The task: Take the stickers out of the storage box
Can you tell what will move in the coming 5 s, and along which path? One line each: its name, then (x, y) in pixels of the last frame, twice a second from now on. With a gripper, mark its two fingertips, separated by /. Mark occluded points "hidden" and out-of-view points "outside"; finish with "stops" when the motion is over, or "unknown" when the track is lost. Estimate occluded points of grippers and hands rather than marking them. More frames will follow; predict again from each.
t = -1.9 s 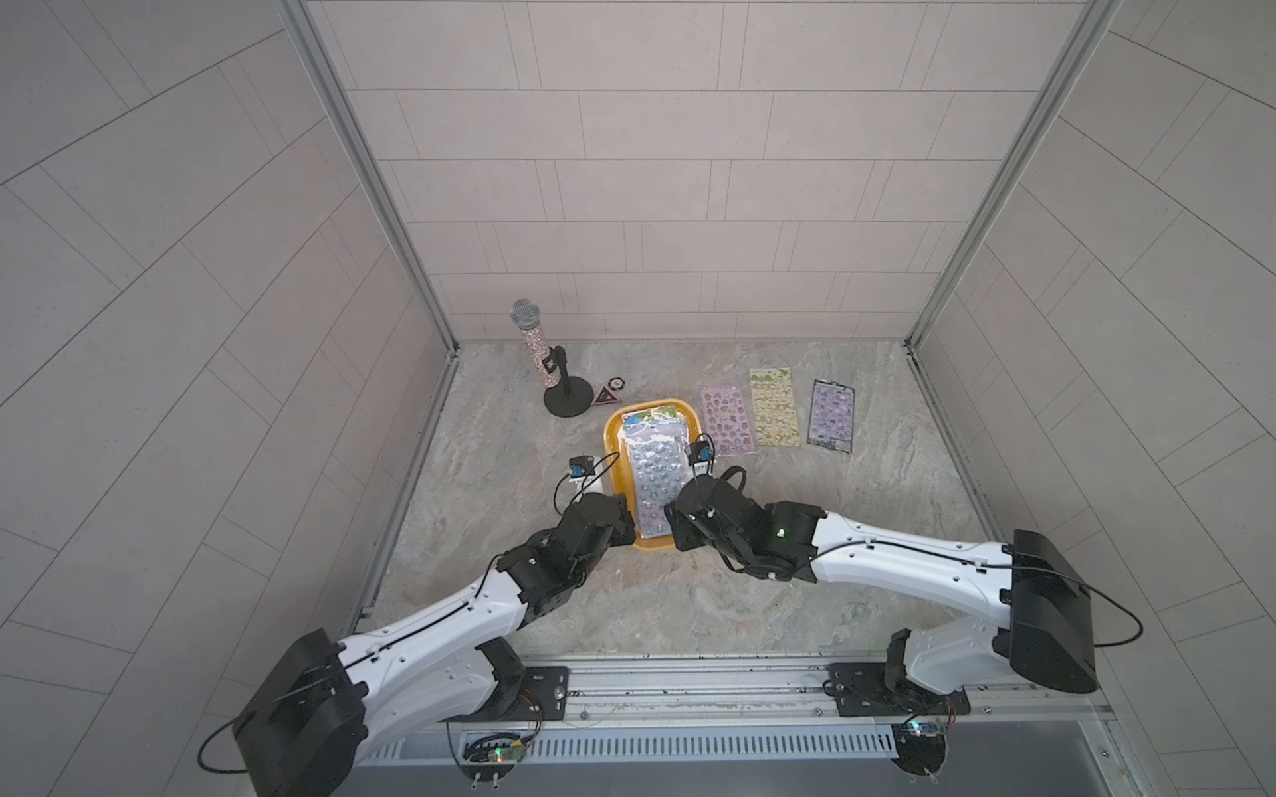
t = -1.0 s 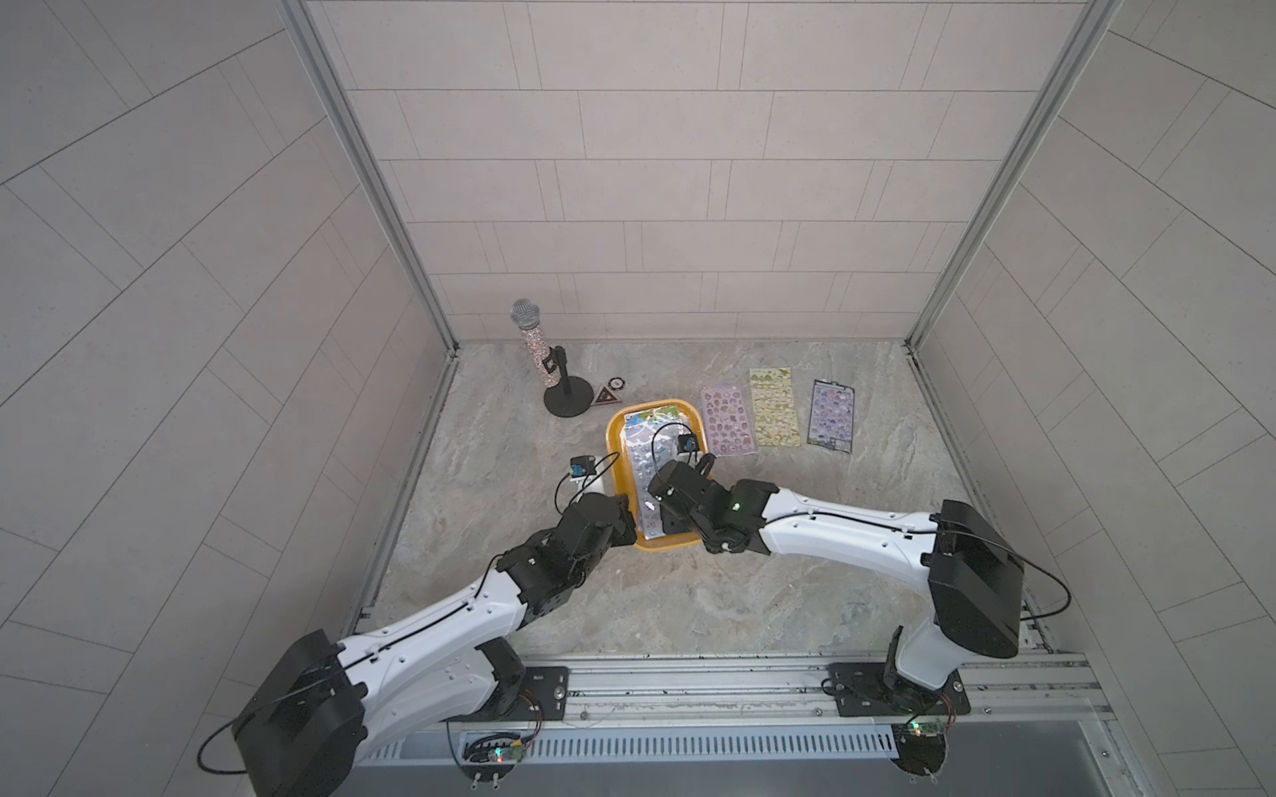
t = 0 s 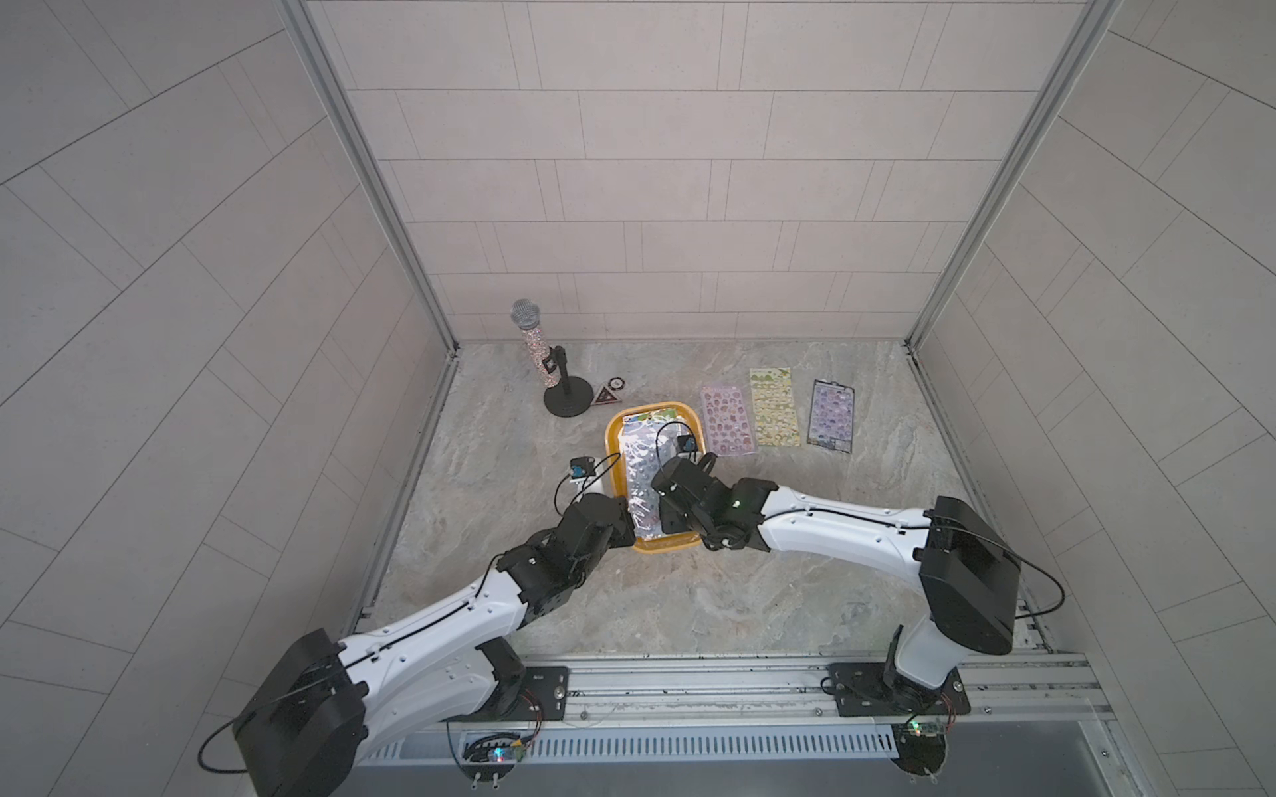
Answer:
pale blue sticker sheet: (654, 478) (652, 480) (654, 483) (654, 484) (655, 485) (657, 485) (682, 471) (781, 420) (874, 376) (898, 399) (884, 418)
right gripper: (652, 490)/(662, 500) (662, 506)/(667, 512) (662, 514)/(668, 518) (660, 516)/(666, 520) (668, 511)/(670, 515) (668, 512)/(670, 516) (698, 499)/(700, 503) (782, 448)/(784, 452) (860, 402)/(862, 406) (884, 402)/(886, 406) (884, 407)/(889, 411)

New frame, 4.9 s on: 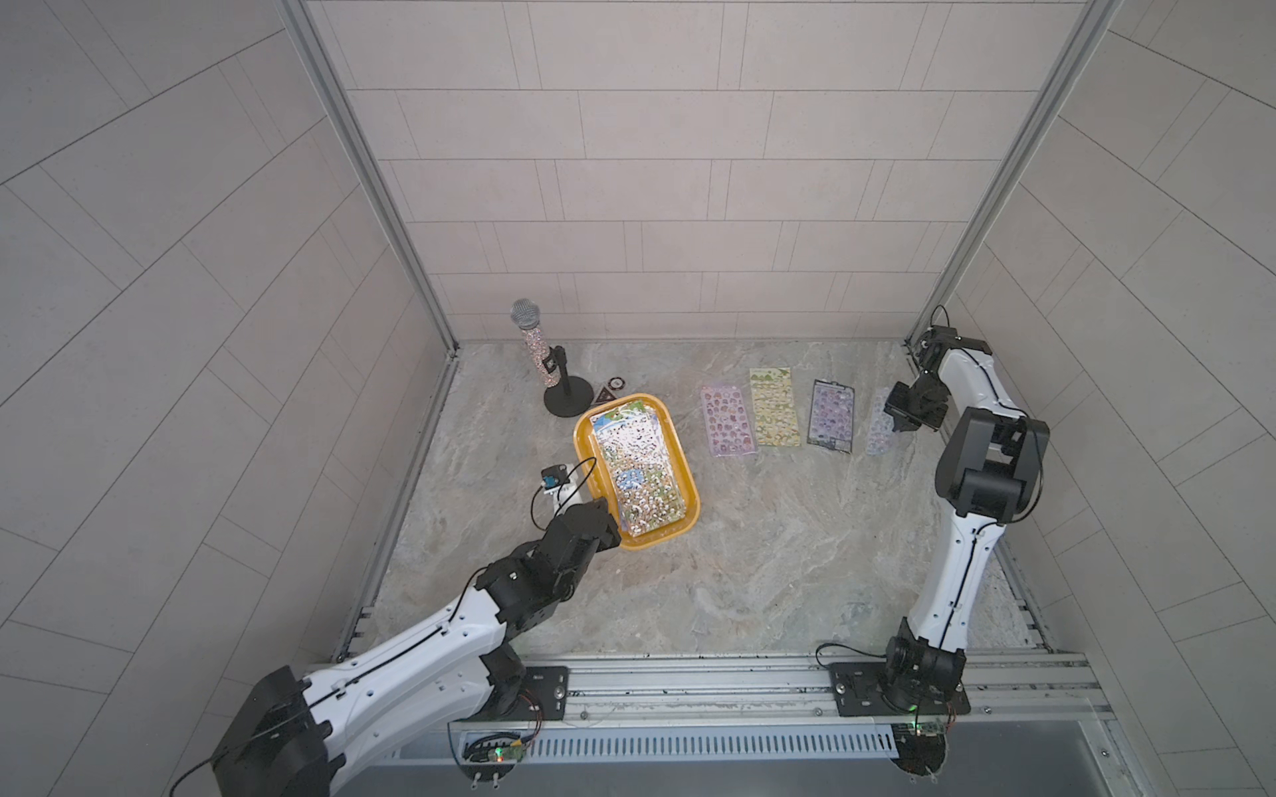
right gripper: (885, 406)/(889, 410) (881, 408)/(887, 414) (878, 408)/(887, 418) (874, 412)/(887, 422) (812, 415)/(821, 429) (736, 467)/(752, 472) (686, 507)/(704, 505) (662, 504)/(677, 505) (659, 504)/(669, 510) stops

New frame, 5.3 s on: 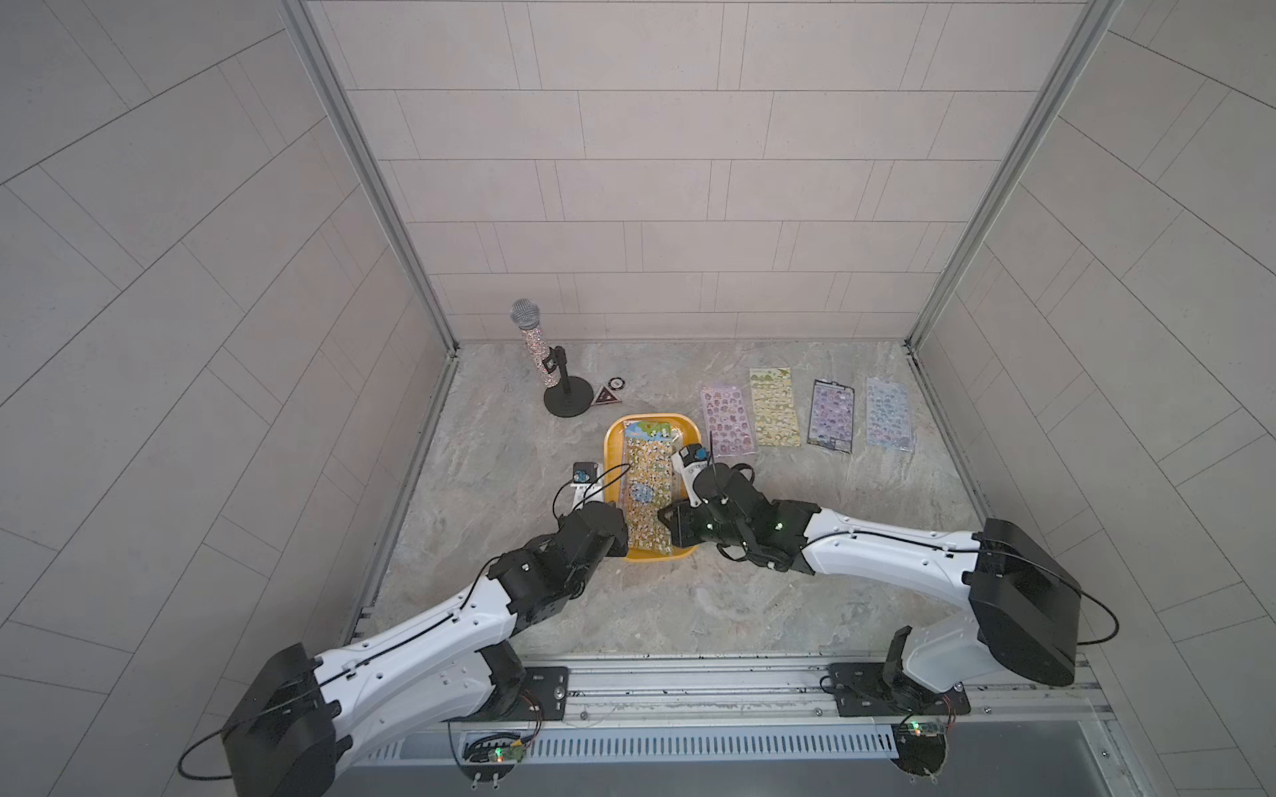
yellow storage box: (654, 486) (653, 485) (651, 484) (650, 482) (651, 484) (653, 485) (654, 486) (654, 486) (653, 486) (625, 473) (590, 463)
gold and green sticker sheet: (652, 484) (659, 484) (667, 483) (674, 482) (672, 483) (670, 484) (666, 484) (660, 485) (656, 486) (698, 460) (726, 474)
red and blue sticker sheet: hidden hidden hidden (650, 480) (651, 482) (653, 483) (654, 484) (656, 484) (657, 483) (629, 468) (593, 458)
left gripper: (628, 536)/(620, 542) (627, 535)/(619, 541) (627, 535)/(619, 541) (626, 534)/(618, 540) (627, 535)/(619, 541) (627, 535)/(619, 541) (628, 536)/(620, 542) (629, 536)/(621, 542) (629, 536)/(621, 542) (611, 532)/(603, 539) (588, 529)/(580, 537)
right gripper: (658, 514)/(662, 518) (671, 513)/(675, 517) (685, 511)/(689, 515) (698, 510)/(702, 514) (690, 509)/(695, 513) (682, 509)/(689, 511) (675, 508)/(682, 510) (670, 509)/(675, 512) (667, 512)/(670, 516) (707, 491)/(709, 495) (735, 500)/(737, 504)

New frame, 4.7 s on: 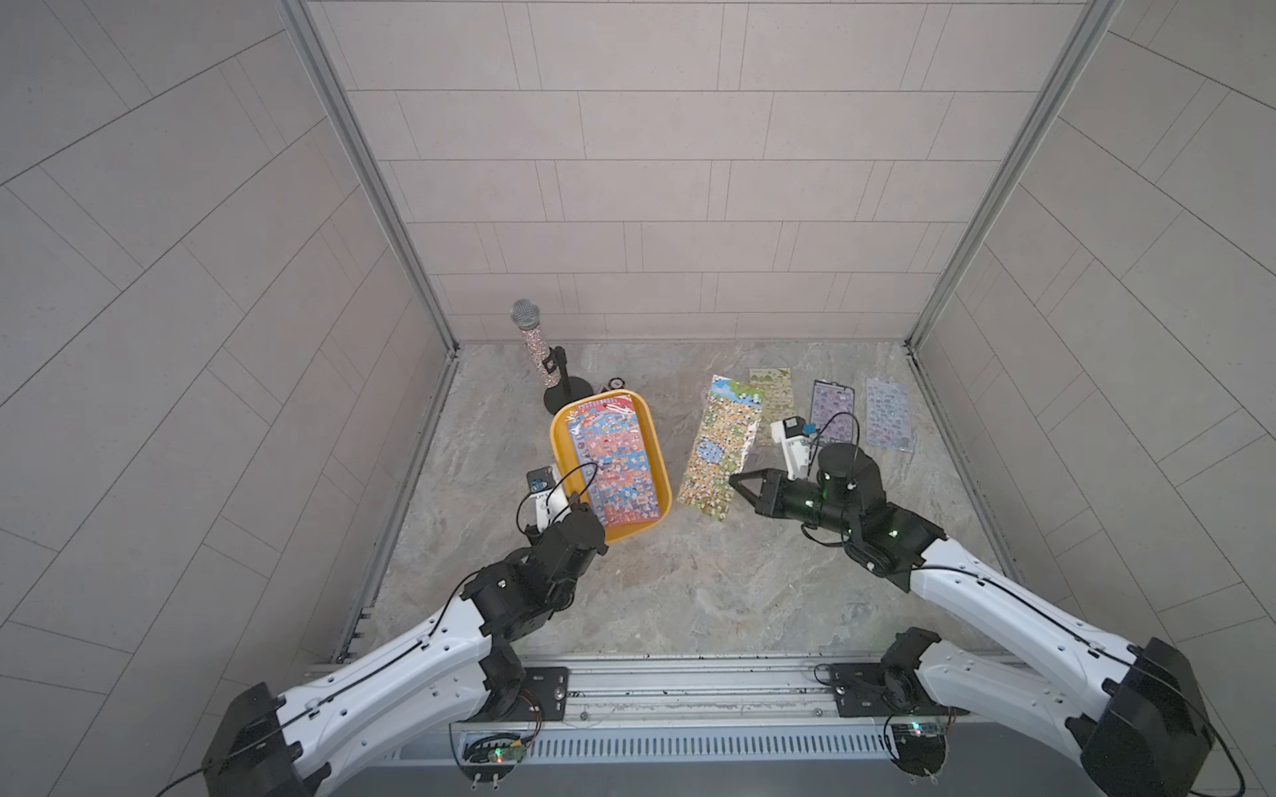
yellow storage box: (610, 466) (576, 460) (568, 460) (568, 462) (568, 464) (589, 471) (627, 484) (655, 492) (664, 494) stops
gold and green sticker sheet: (720, 446) (730, 492) (640, 544) (633, 533) stops
red and blue sticker sheet: (614, 460) (578, 456) (568, 456) (568, 458) (568, 460) (588, 467) (626, 480) (654, 489) (661, 490) stops
left gripper: (602, 530)/(594, 538) (578, 528)/(570, 536) (574, 530)/(566, 538) (574, 532)/(566, 540) (574, 532)/(566, 540) (591, 536)/(583, 544) (617, 538)/(609, 545) (633, 538)/(624, 544) stops
right gripper: (728, 478)/(730, 482) (740, 514)/(742, 518) (656, 560)/(658, 564) (650, 547)/(654, 551) (657, 549)/(667, 553) (699, 514)/(712, 518) (690, 502)/(707, 504) (667, 509)/(681, 509) (666, 515)/(675, 518) stops

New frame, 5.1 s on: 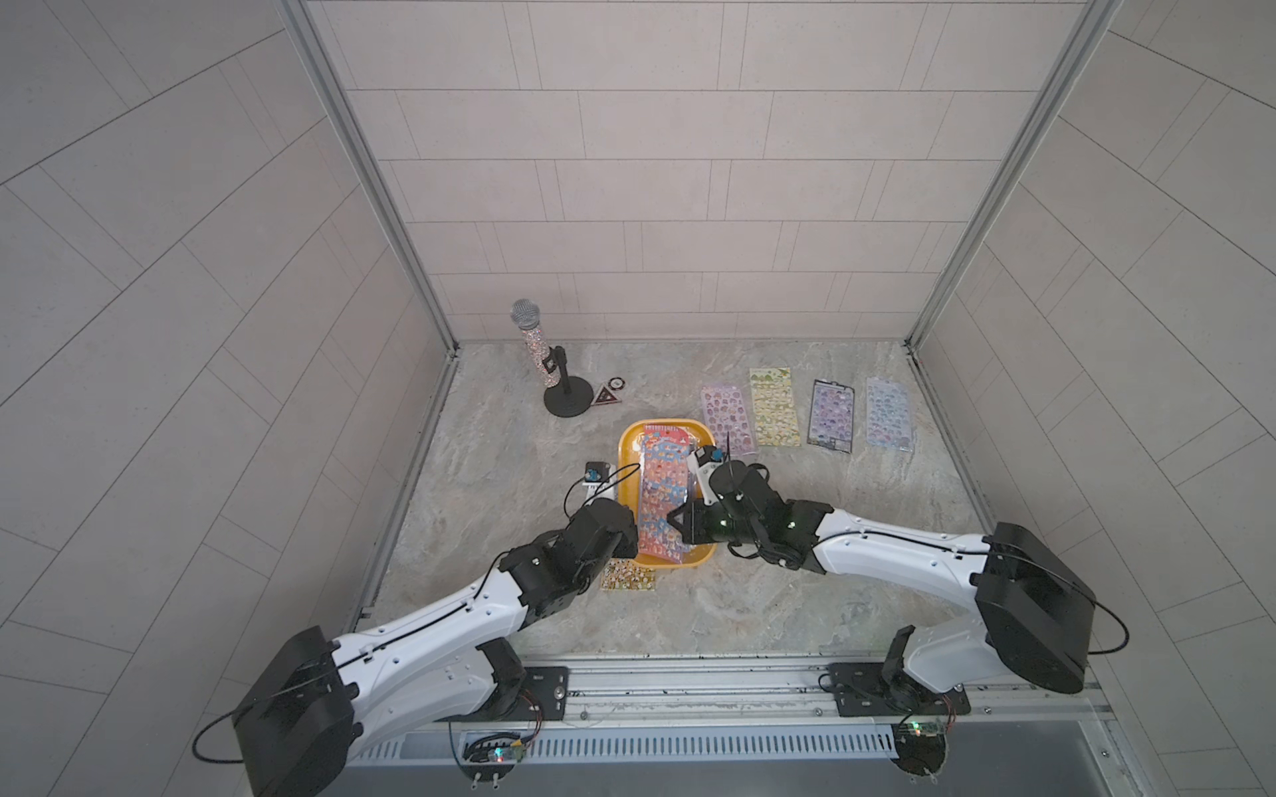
yellow storage box: (666, 494) (666, 492) (664, 490) (642, 480) (609, 467) (593, 464) (591, 464) (590, 464) (593, 465) (605, 467) (618, 470)
red and blue sticker sheet: (668, 492) (680, 488) (698, 483) (716, 484) (732, 489) (708, 523) (689, 535) stops
glossy lavender sticker sheet: hidden (664, 490) (662, 488) (639, 478) (605, 465) (591, 462) (589, 461) (588, 460) (591, 461) (603, 463) (616, 466)
left gripper: (638, 538)/(630, 544) (638, 538)/(630, 544) (637, 537)/(629, 543) (623, 534)/(615, 541) (601, 531)/(593, 538) (594, 530)/(586, 538) (593, 530)/(585, 538) (592, 530)/(584, 538) (593, 530)/(585, 538) (599, 531)/(591, 539) (605, 532)/(597, 540)
right gripper: (668, 516)/(670, 520) (688, 510)/(690, 514) (710, 503)/(712, 506) (725, 502)/(727, 506) (737, 505)/(739, 509) (715, 536)/(717, 540) (697, 547)/(699, 551) (698, 545)/(703, 549) (713, 539)/(724, 545) (751, 507)/(766, 511) (788, 475)/(807, 477)

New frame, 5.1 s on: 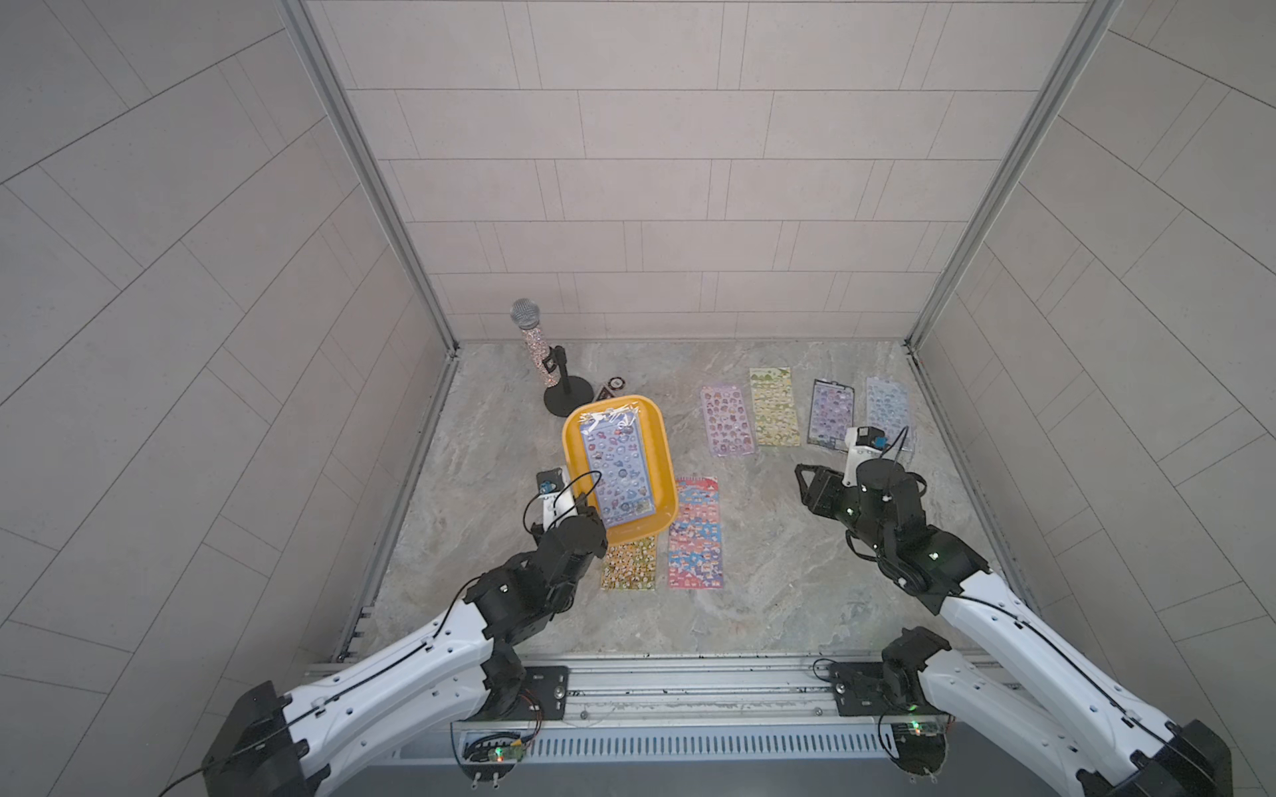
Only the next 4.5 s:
yellow storage box: (620, 470) (669, 480) (700, 470) (713, 470) (721, 472) (718, 474) (711, 473) (701, 470) (694, 467) (686, 460)
glossy lavender sticker sheet: (618, 466) (664, 479) (694, 470) (707, 470) (714, 471) (711, 472) (703, 470) (690, 467) (682, 465) (678, 456)
left gripper: (606, 532)/(598, 540) (642, 526)/(634, 532) (668, 510)/(660, 516) (679, 510)/(671, 516) (685, 512)/(677, 518) (682, 517)/(674, 523) (676, 517)/(668, 523) (668, 516)/(660, 522) stops
right gripper: (795, 468)/(815, 470) (738, 474)/(757, 475) (708, 484)/(722, 484) (709, 484)/(721, 485) (708, 484)/(718, 487) (703, 484)/(713, 488) (695, 486)/(702, 490) (685, 491)/(691, 495) stops

